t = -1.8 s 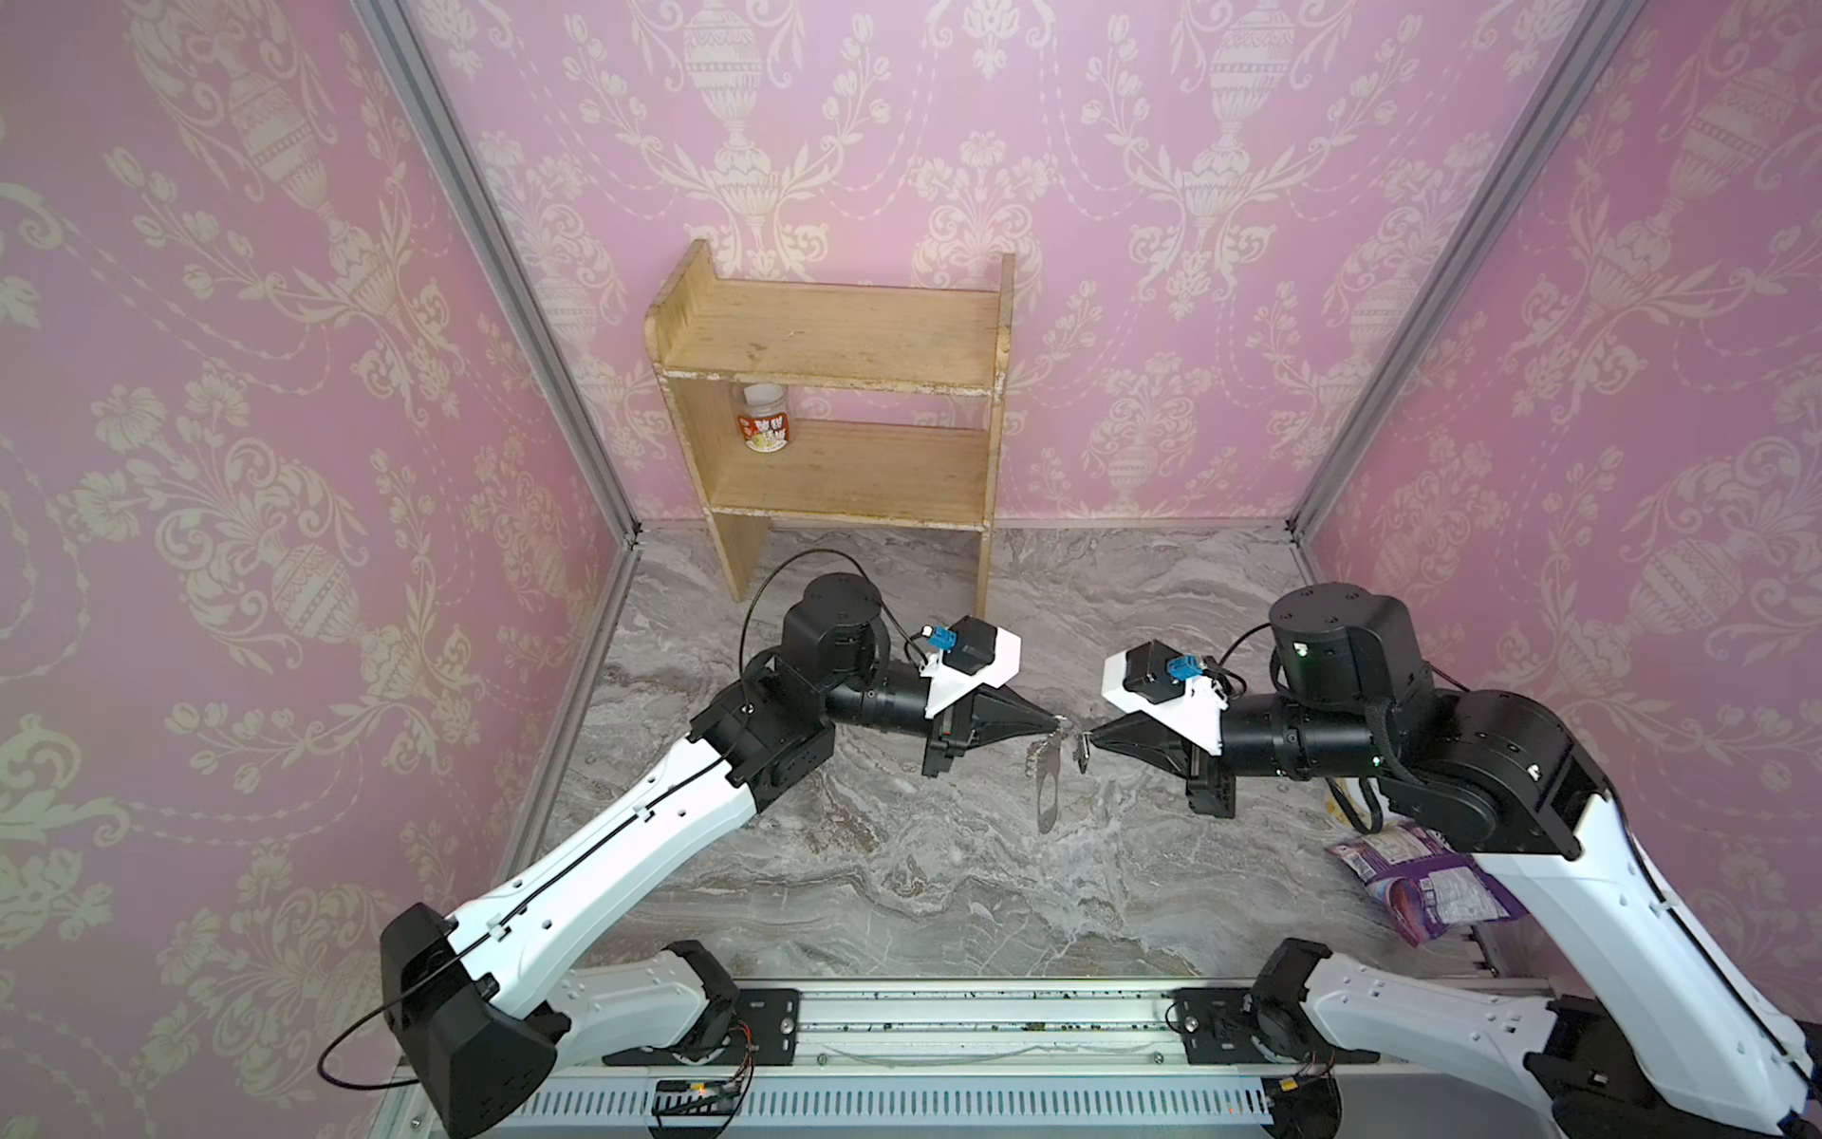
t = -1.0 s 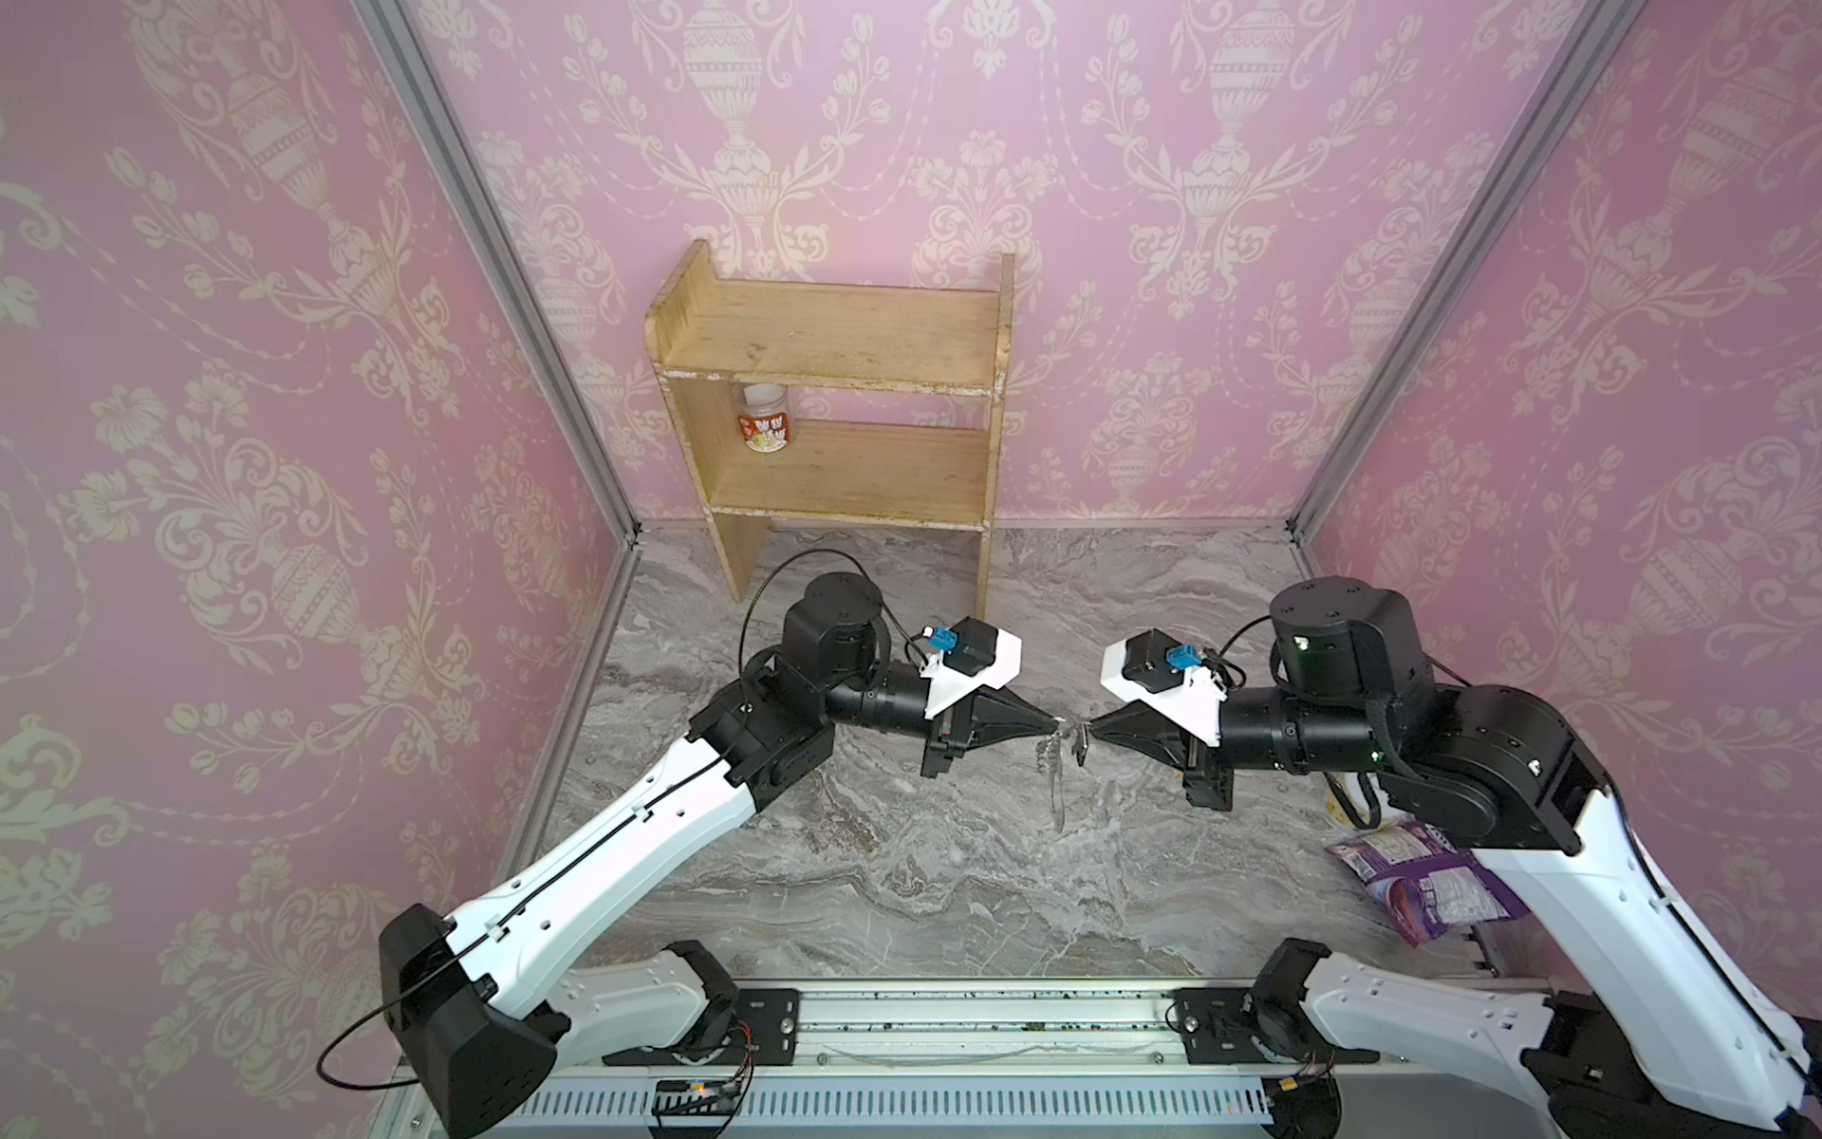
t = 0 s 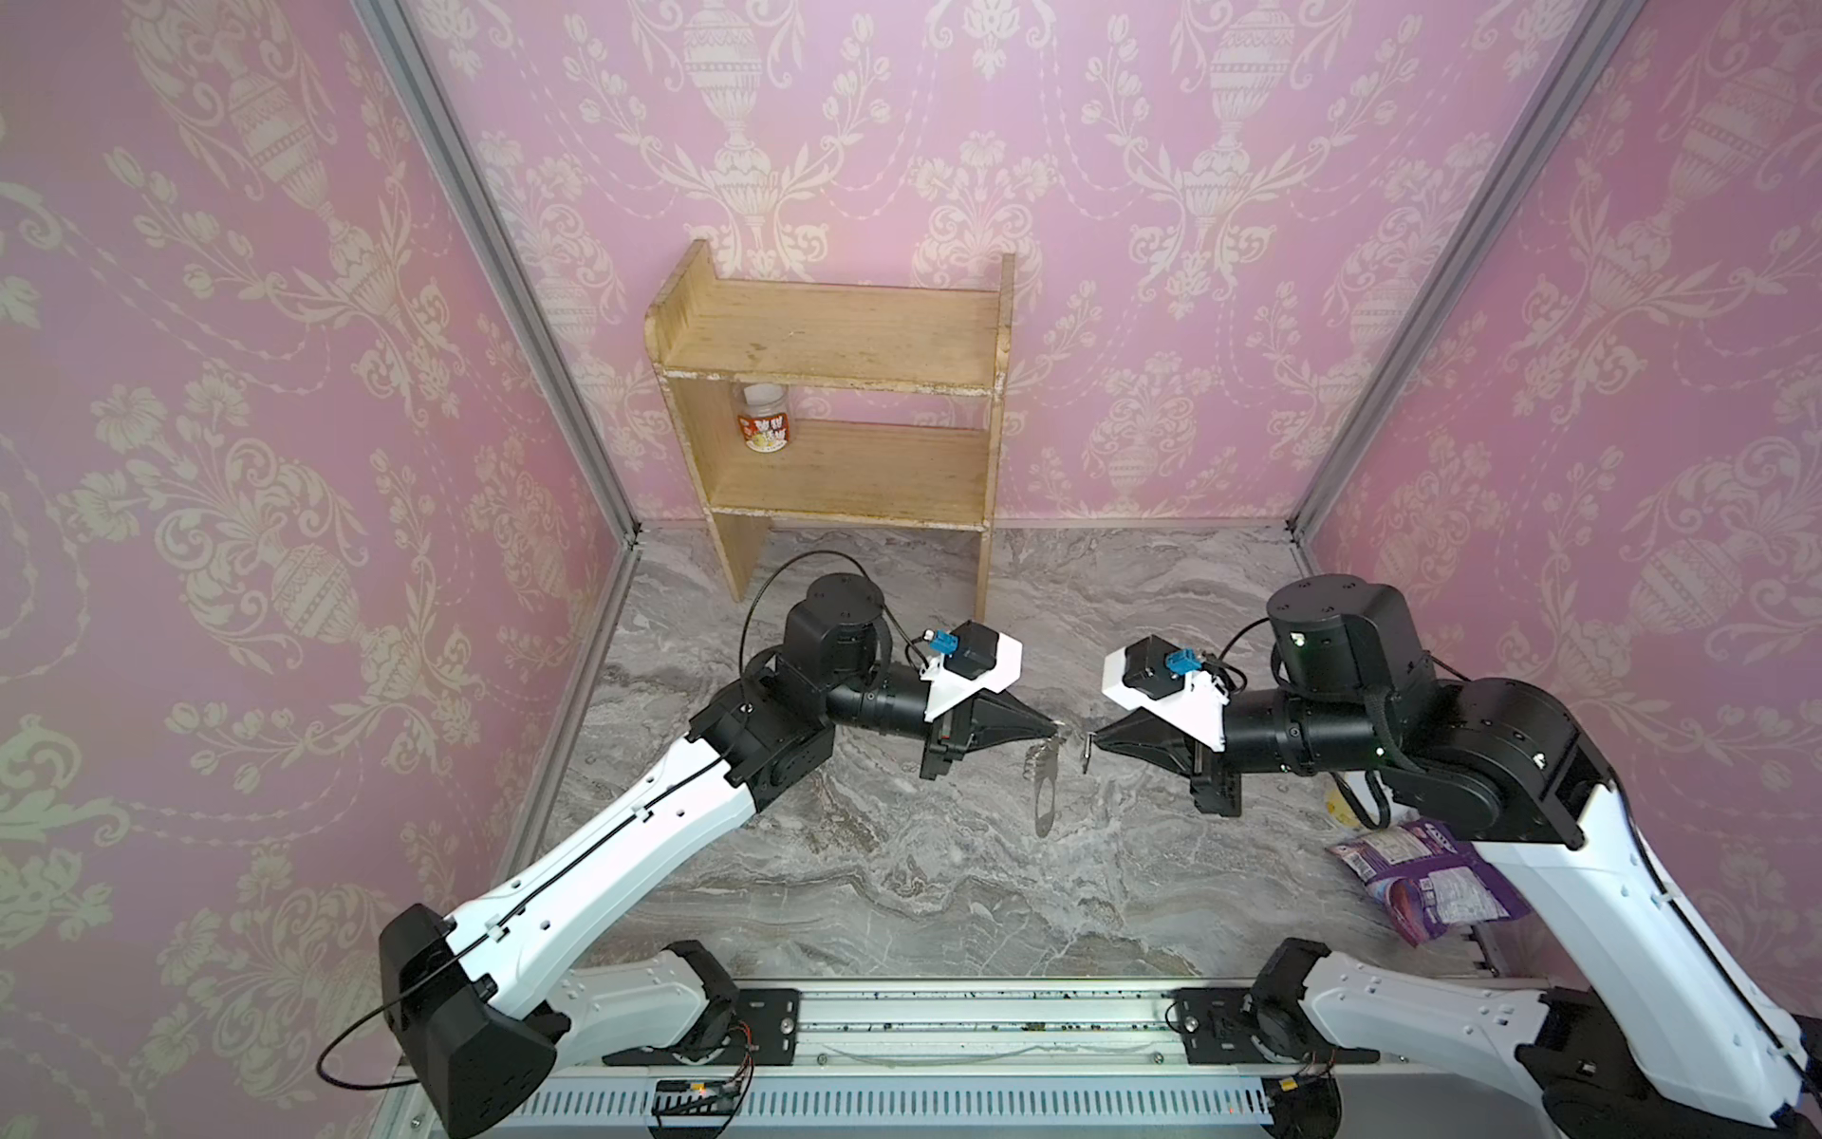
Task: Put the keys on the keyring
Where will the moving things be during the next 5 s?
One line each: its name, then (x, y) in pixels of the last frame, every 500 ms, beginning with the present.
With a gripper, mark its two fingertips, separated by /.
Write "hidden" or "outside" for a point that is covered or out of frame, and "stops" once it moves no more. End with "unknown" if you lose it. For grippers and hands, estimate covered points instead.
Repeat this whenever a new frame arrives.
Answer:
metal keyring plate with rings: (1045, 780) (1043, 791) (1040, 802) (1037, 809) (1039, 813) (1035, 817) (1035, 816) (1039, 814) (1042, 812) (1048, 809) (1053, 797)
robot's left gripper: (1053, 730)/(1053, 731) (1048, 750)/(1048, 751) (1044, 757)/(1044, 758) (1044, 762)/(1044, 763) (1044, 765)/(1044, 766) (1044, 771)/(1044, 772) (1044, 771)/(1044, 772) (1048, 767)/(1048, 767) (1053, 760)/(1053, 761) (1057, 758)/(1057, 759) (1062, 747)/(1062, 747)
robot's right gripper: (1097, 740)/(1097, 740) (1090, 757)/(1090, 757) (1085, 763)/(1085, 763) stops

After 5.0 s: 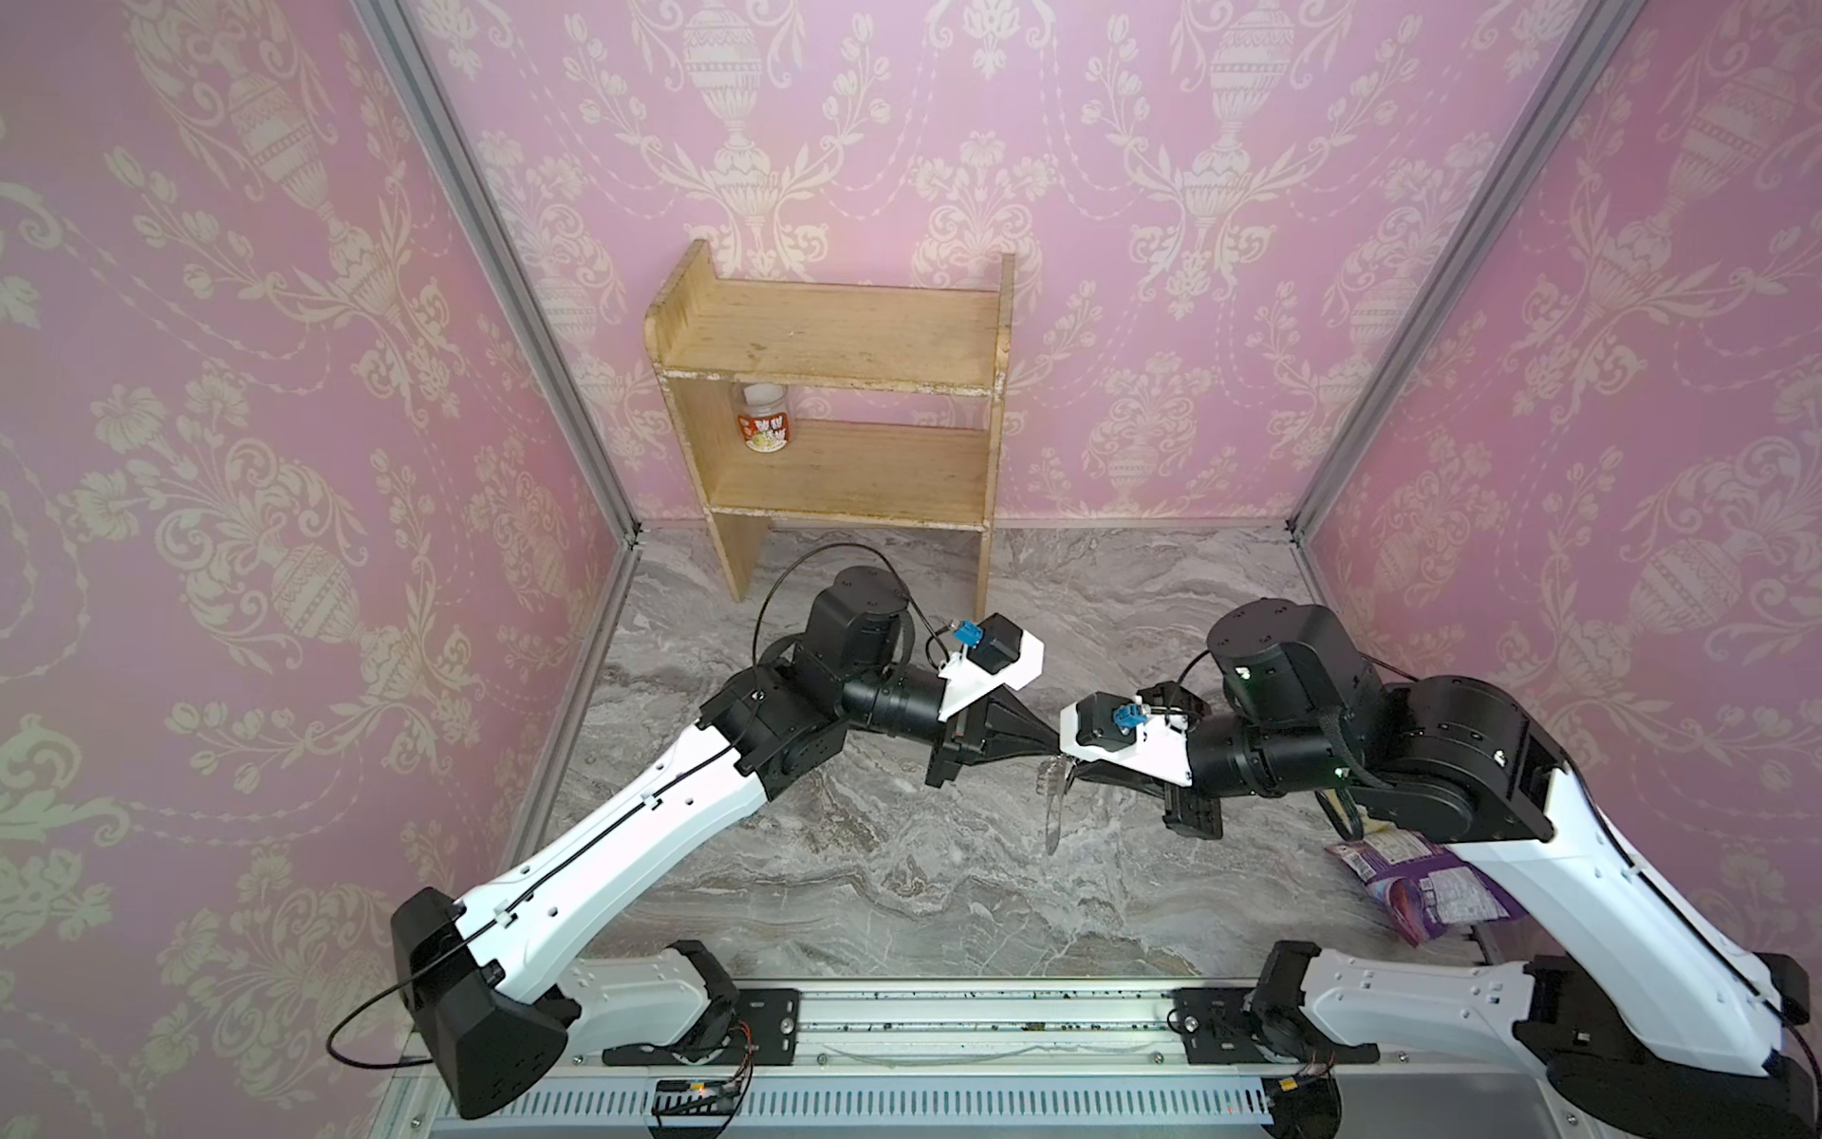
robot's left gripper: (1062, 747)/(1062, 747) (1072, 723)/(1072, 724) (1065, 729)/(1065, 729) (1064, 723)/(1064, 724) (1063, 724)/(1063, 725) (1063, 724)/(1063, 725) (1063, 725)/(1063, 726) (1058, 711)/(1058, 711) (1059, 708)/(1059, 708) (1059, 710)/(1059, 711) (1059, 700)/(1060, 723)
robot's right gripper: (1078, 772)/(1078, 772) (1085, 779)/(1085, 779) (1107, 755)/(1117, 715) (1081, 731)/(1084, 719) (1083, 736)/(1085, 724) (1084, 733)/(1085, 727) (1080, 730)/(1081, 725) (1092, 738)/(1097, 716) (1078, 717)/(1081, 705) stops

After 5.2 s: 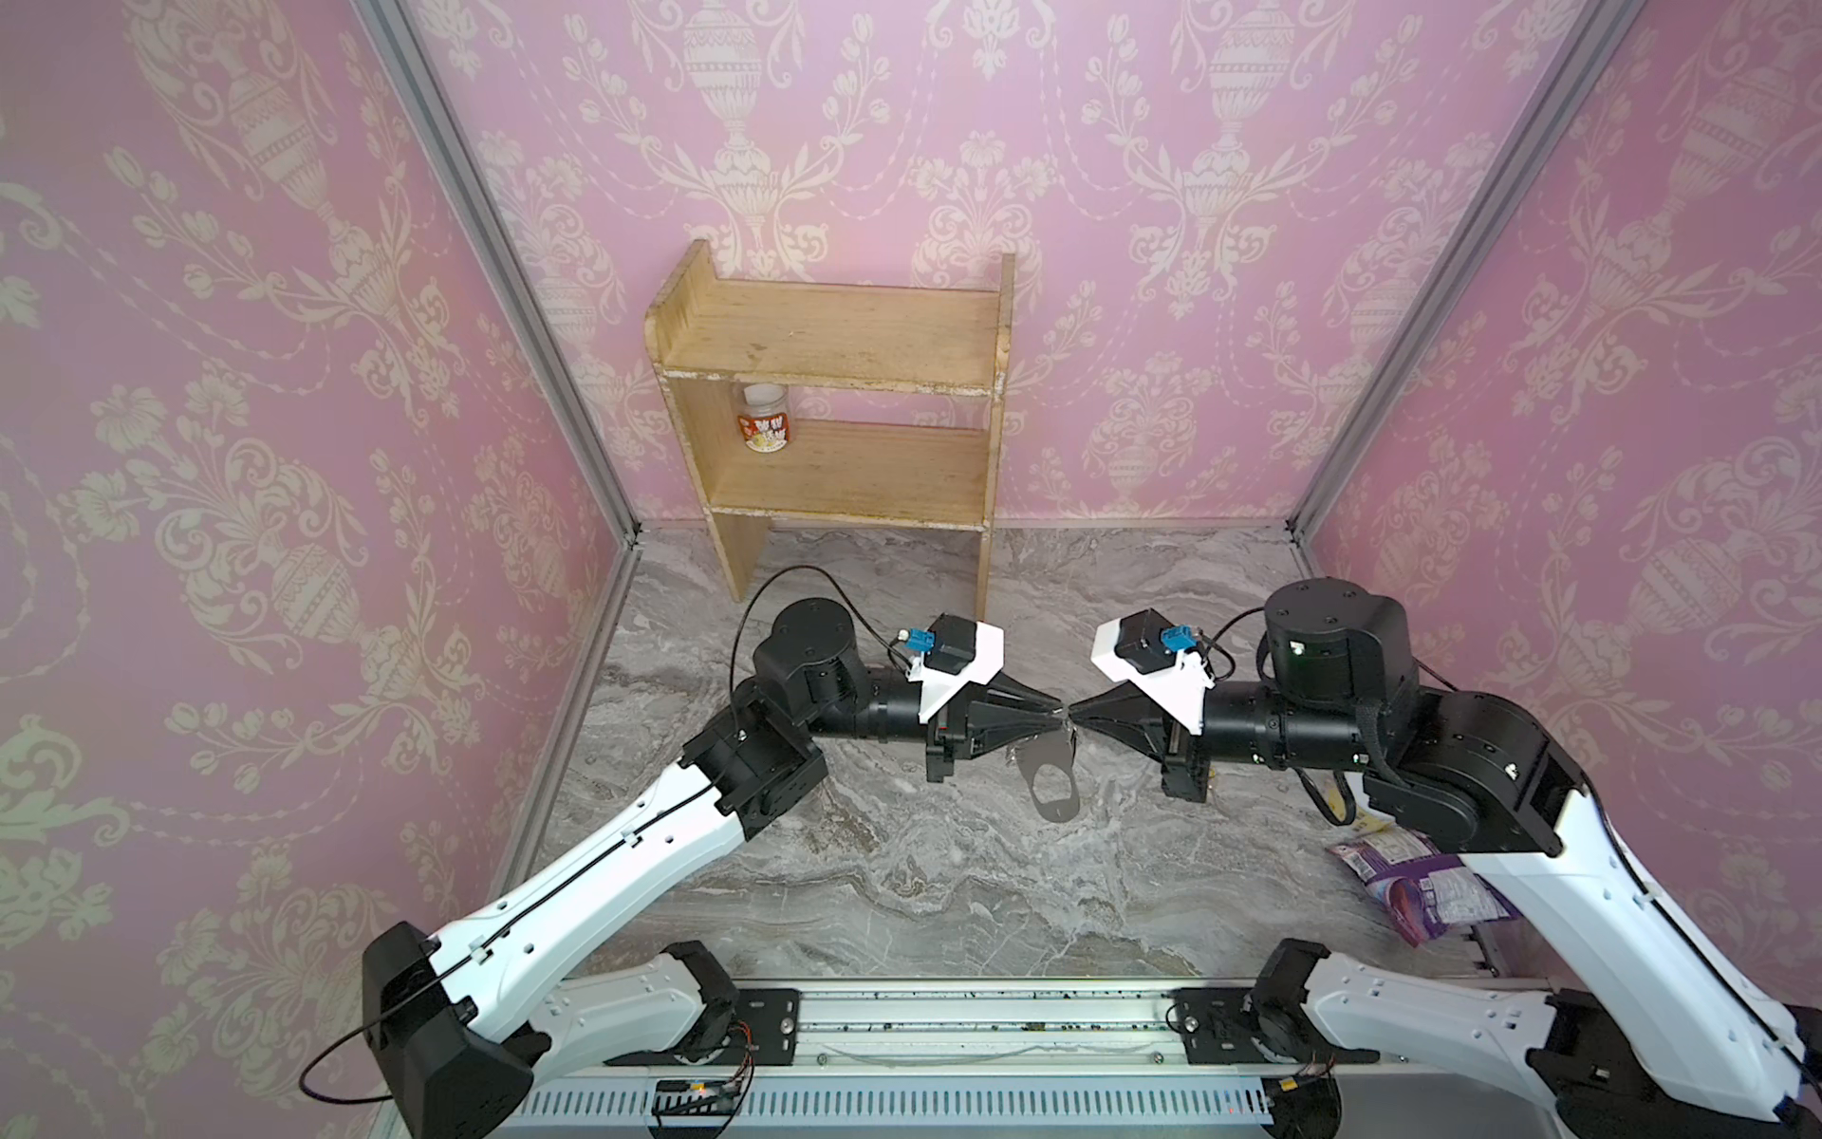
metal keyring plate with rings: (1048, 769) (1051, 767) (1049, 757) (1048, 742) stops
key with black tag: (1073, 740) (1070, 744) (1068, 737) (1069, 719) (1070, 710) (1070, 706) (1070, 706) (1068, 706) (1068, 703) (1070, 698) (1093, 703)
robot's left gripper: (1059, 707)/(1059, 724) (1061, 709)/(1061, 711) (1065, 706)/(1065, 707) (1064, 674)/(1065, 675) (1065, 671)/(1065, 672) (1064, 671)/(1065, 672) (1063, 669)/(1064, 669) (1061, 669)/(1061, 670) (1059, 663)/(1059, 664) (1059, 658)/(1059, 659) (1057, 649)/(1063, 668)

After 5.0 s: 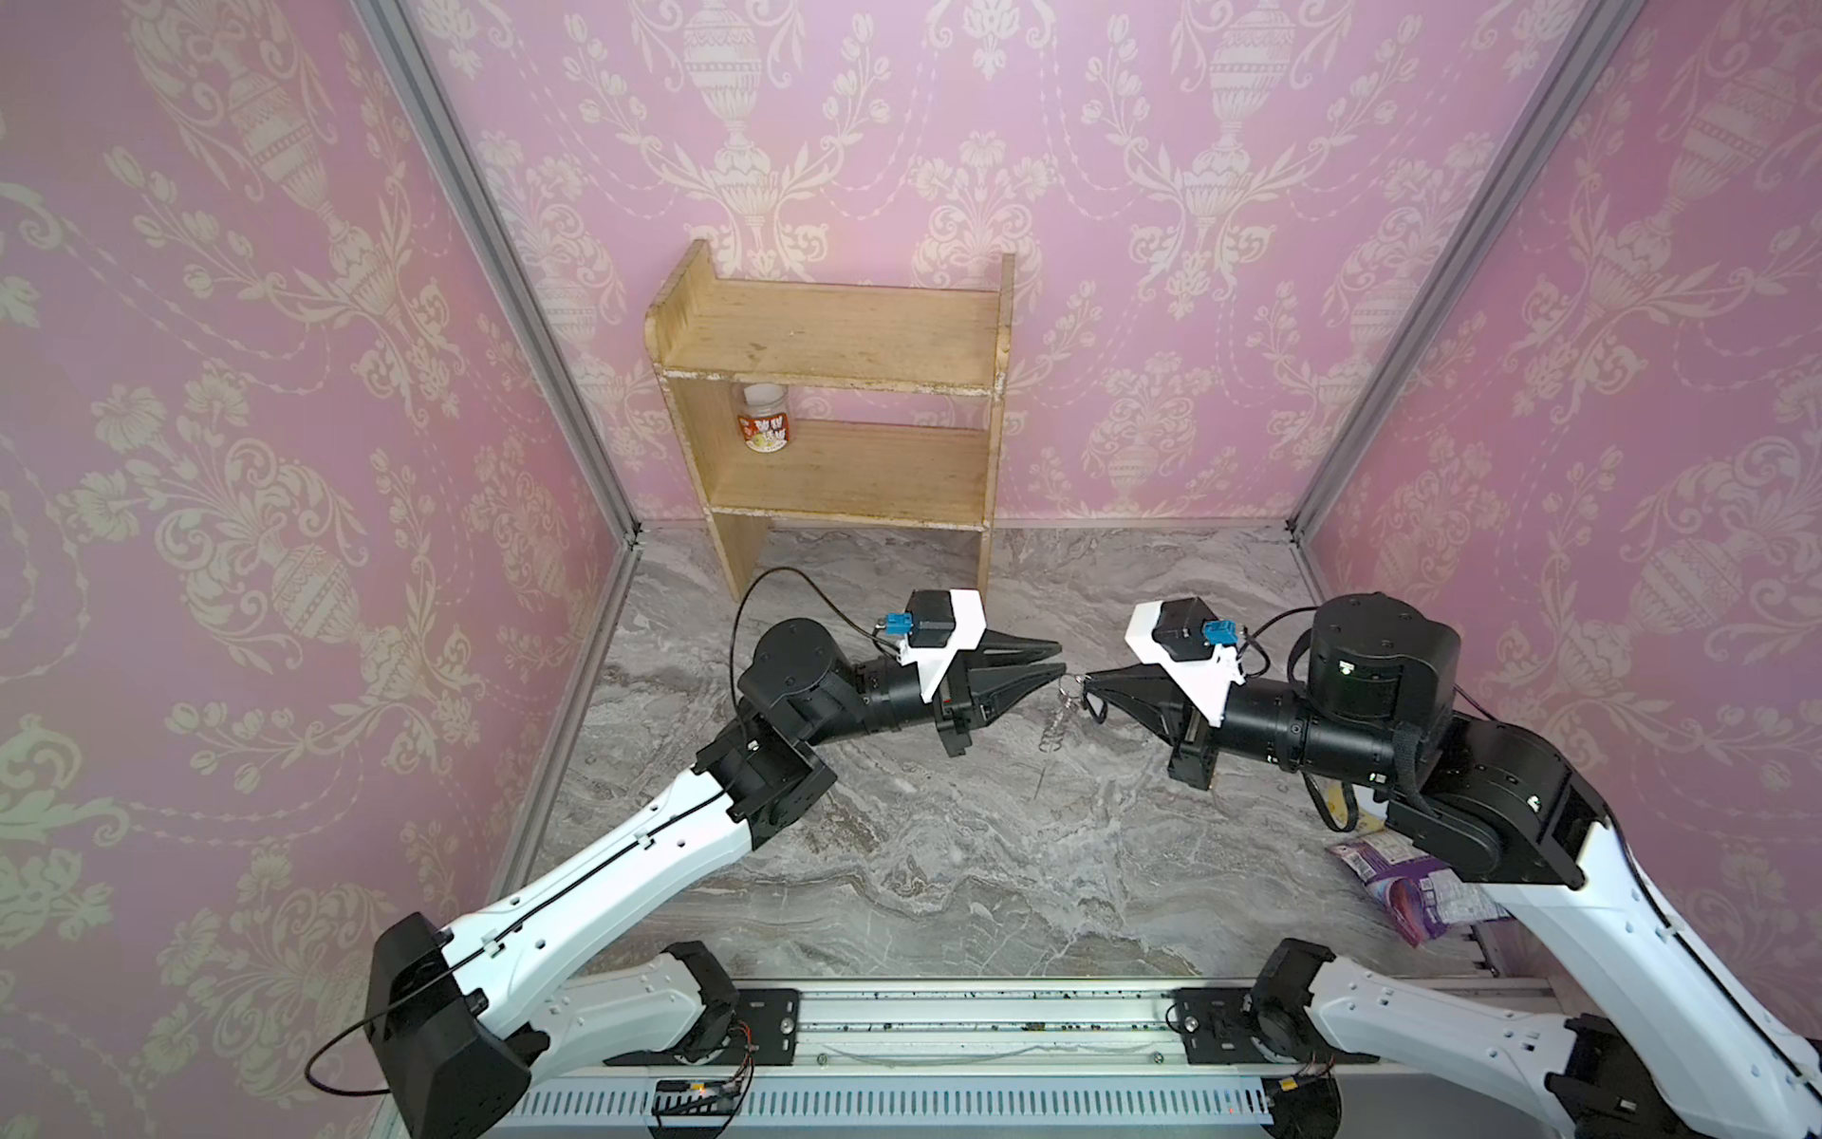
metal keyring plate with rings: (1053, 738) (1064, 747) (1074, 756) (1076, 760) (1082, 760) (1085, 755) (1065, 749) (1079, 756) (1076, 748) (1075, 736) (1080, 732)
robot's left gripper: (1057, 649)/(1063, 668) (1063, 650)/(1073, 697) (1085, 682)/(1086, 699) (1087, 696)/(1088, 697) (1091, 693)/(1091, 695) (1090, 679)/(1091, 698) (1090, 675)/(1092, 704) (1093, 691)/(1094, 694) (1091, 686)/(1091, 687) (1092, 673)/(1092, 673) (1092, 667)/(1092, 668)
robot's right gripper: (1088, 682)/(1088, 682) (1094, 687)/(1094, 687) (1100, 697)/(1100, 697) (1102, 695)/(1102, 695) (1109, 693)/(1109, 693) (1113, 695)/(1113, 695) (1112, 698)/(1112, 698) (1112, 698)/(1112, 698) (1125, 700)/(1125, 700) (1111, 705)/(1111, 705) (1105, 700)/(1105, 700)

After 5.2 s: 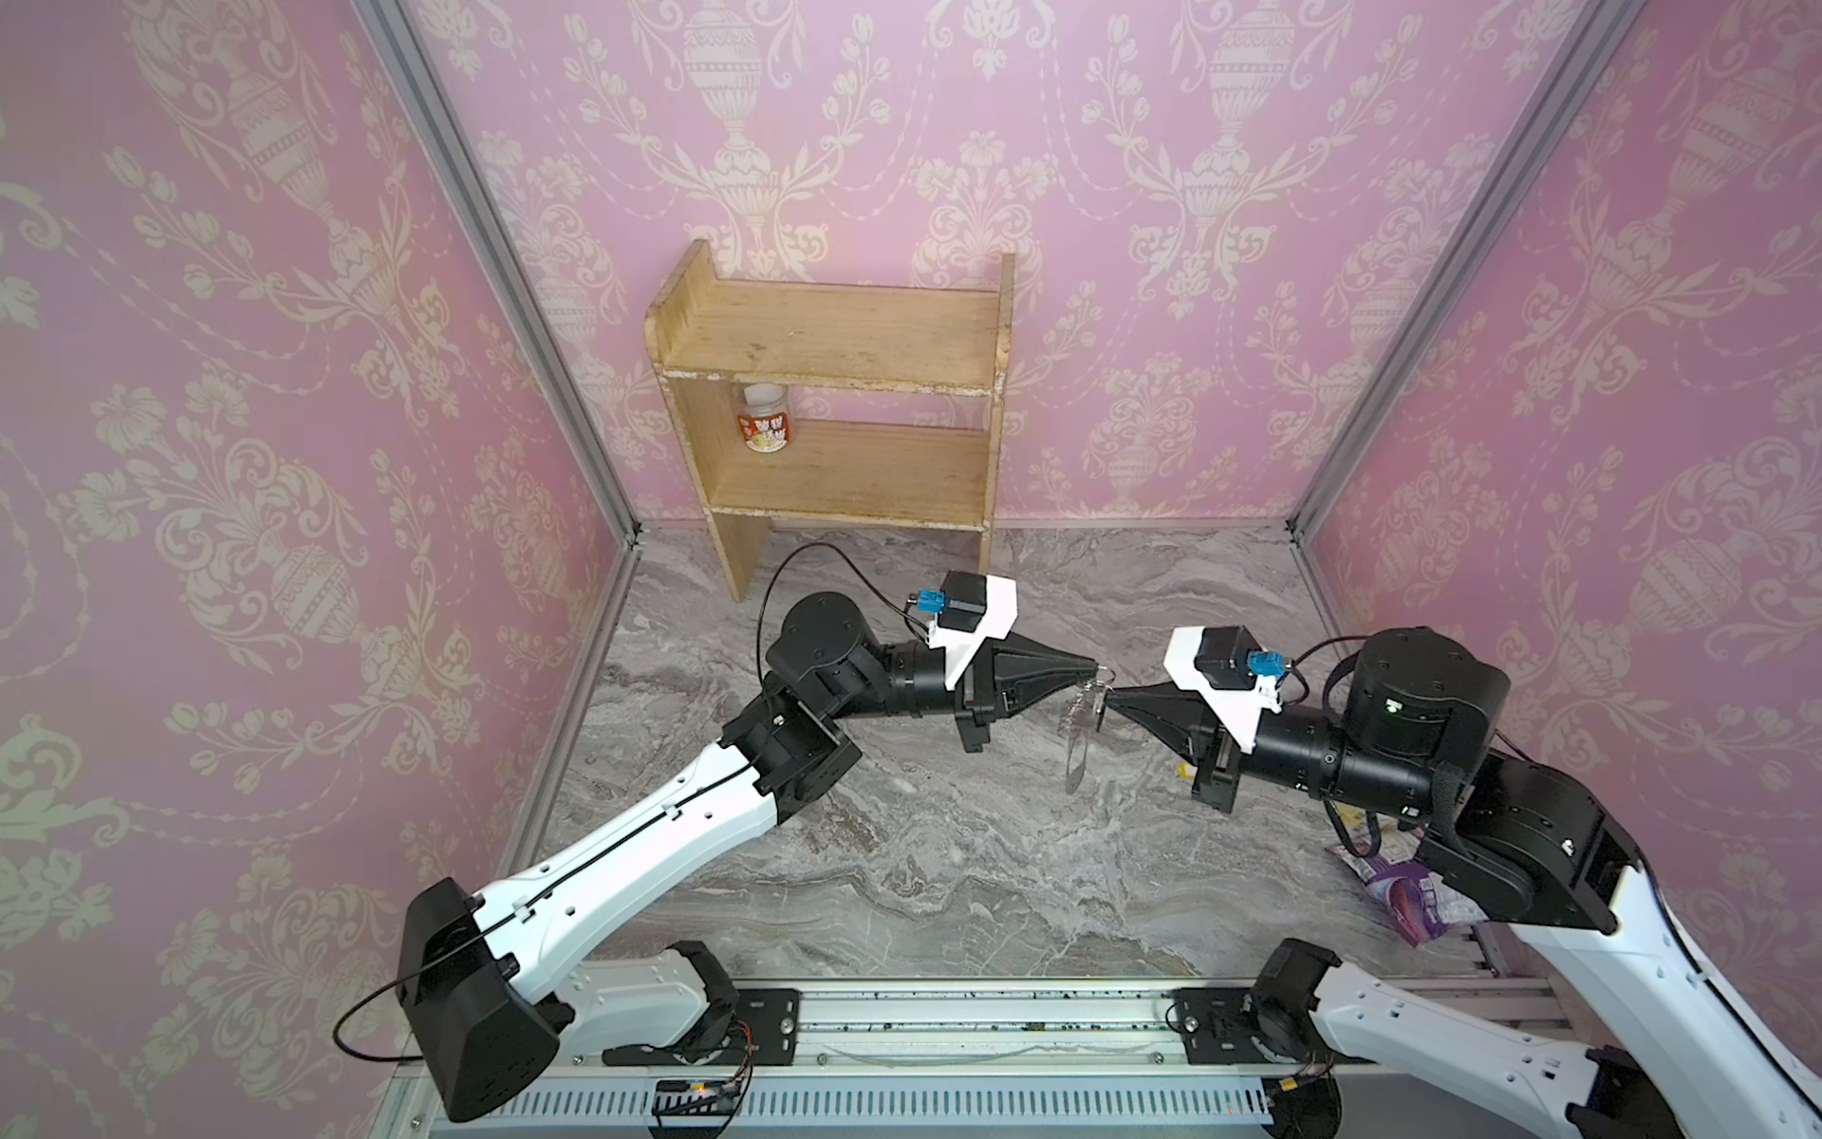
metal keyring plate with rings: (1082, 732) (1082, 729) (1080, 727) (1078, 722) (1077, 718) (1076, 715) (1078, 718) (1077, 722) (1065, 757) (1055, 778) (1051, 786)
key with black tag: (1102, 706) (1102, 703) (1106, 701) (1105, 699) (1101, 695) (1096, 692) (1096, 691) (1096, 694) (1085, 723) (1074, 746) (1071, 757)
robot's left gripper: (1092, 667)/(1092, 668) (1094, 661)/(1094, 662) (1092, 660)/(1092, 661) (1090, 651)/(1090, 652) (1089, 647)/(1089, 648) (1085, 649)/(1085, 650) (1086, 651)/(1086, 652) (1082, 656)/(1082, 657) (1064, 671)/(1069, 704) (1052, 713)/(1059, 739) (1063, 725)/(1066, 738)
robot's right gripper: (1106, 699)/(1106, 699) (1105, 695)/(1105, 695) (1116, 694)/(1116, 694) (1110, 687)/(1110, 687) (1099, 694)/(1104, 680) (1113, 696)/(1125, 666) (1095, 676)/(1104, 650) (1095, 665)/(1095, 664) (1080, 696)/(1080, 696) (1069, 729)/(1069, 729) (1064, 735)/(1064, 735)

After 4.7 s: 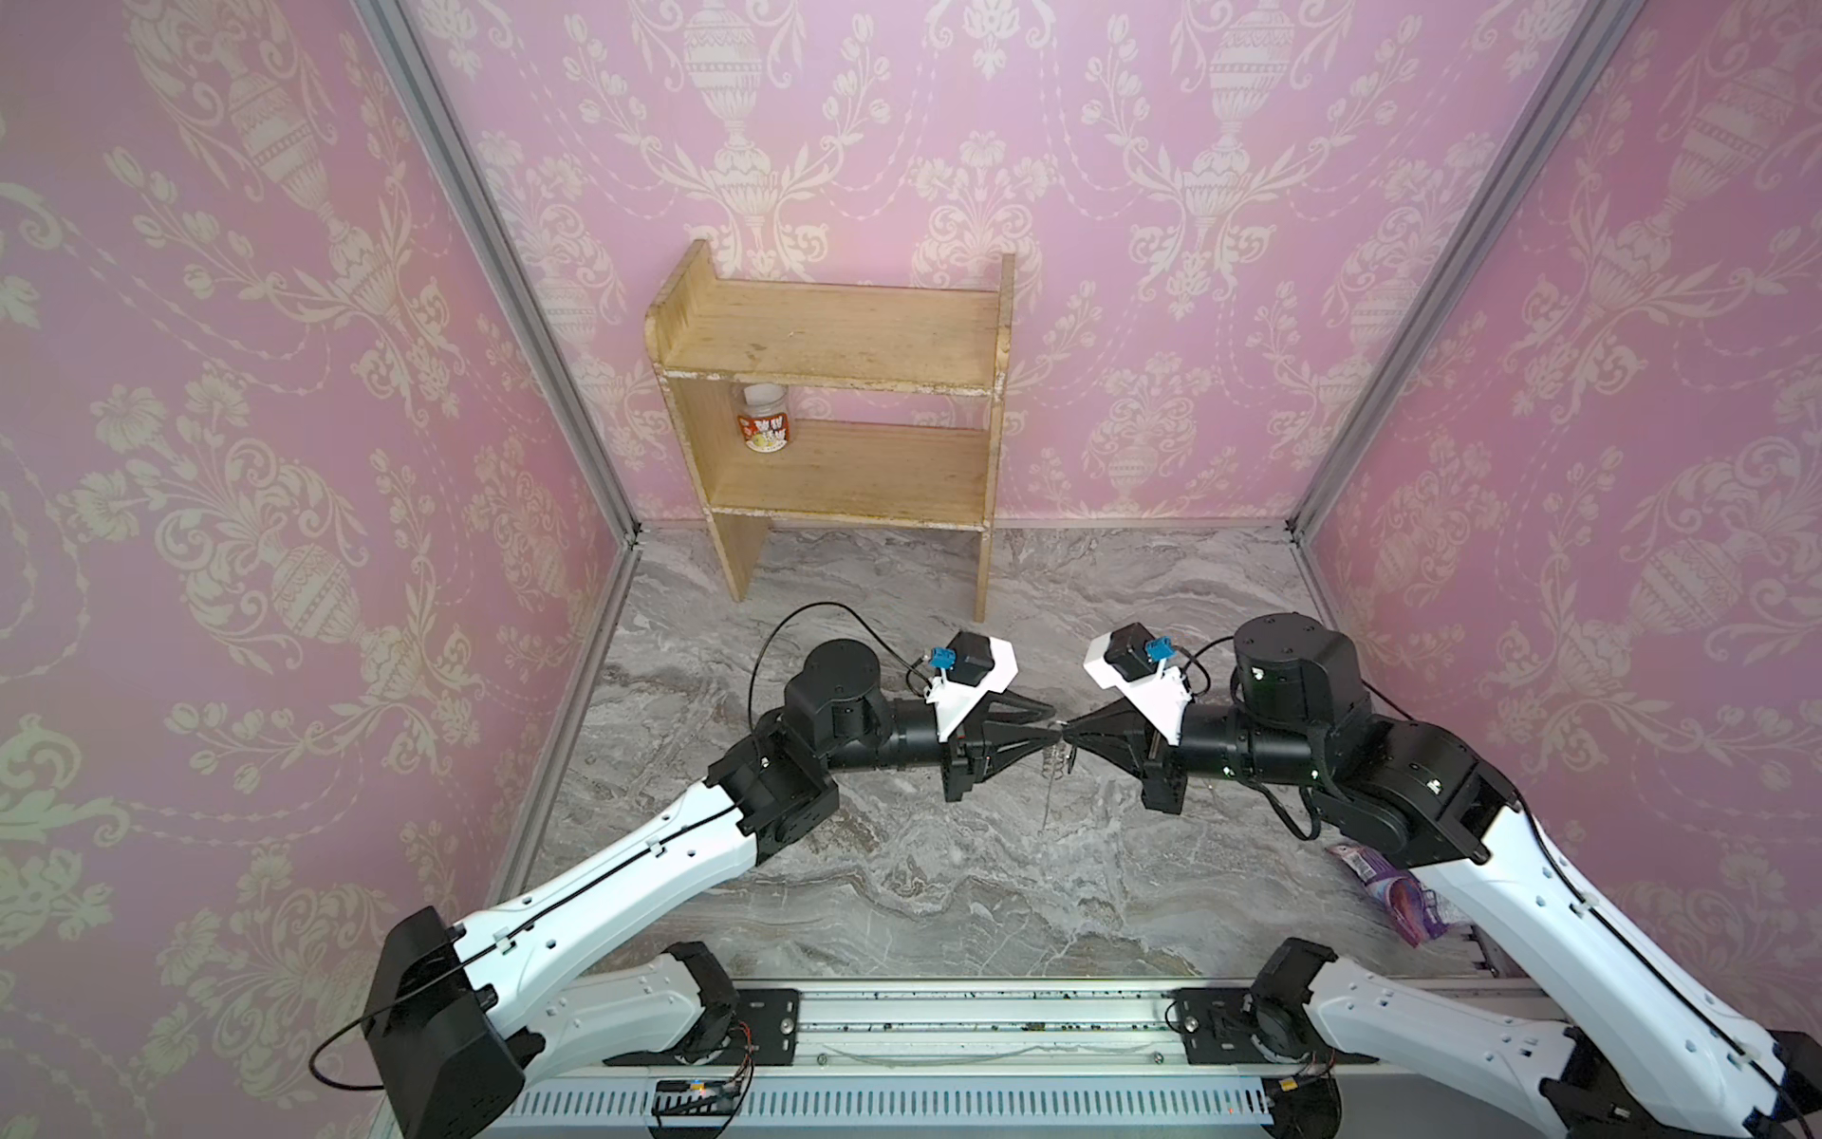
metal keyring plate with rings: (1051, 786) (1052, 786) (1053, 786) (1052, 785) (1051, 781) (1051, 775) (1052, 769) (1058, 763) (1061, 756) stops
robot's left gripper: (1052, 714)/(1058, 737) (1064, 726)/(1066, 736) (1065, 726)/(1069, 742) (1067, 733)/(1067, 734) (1068, 729)/(1068, 730) (1070, 722)/(1070, 723) (1071, 719)/(1071, 720) (1075, 706)/(1075, 706) stops

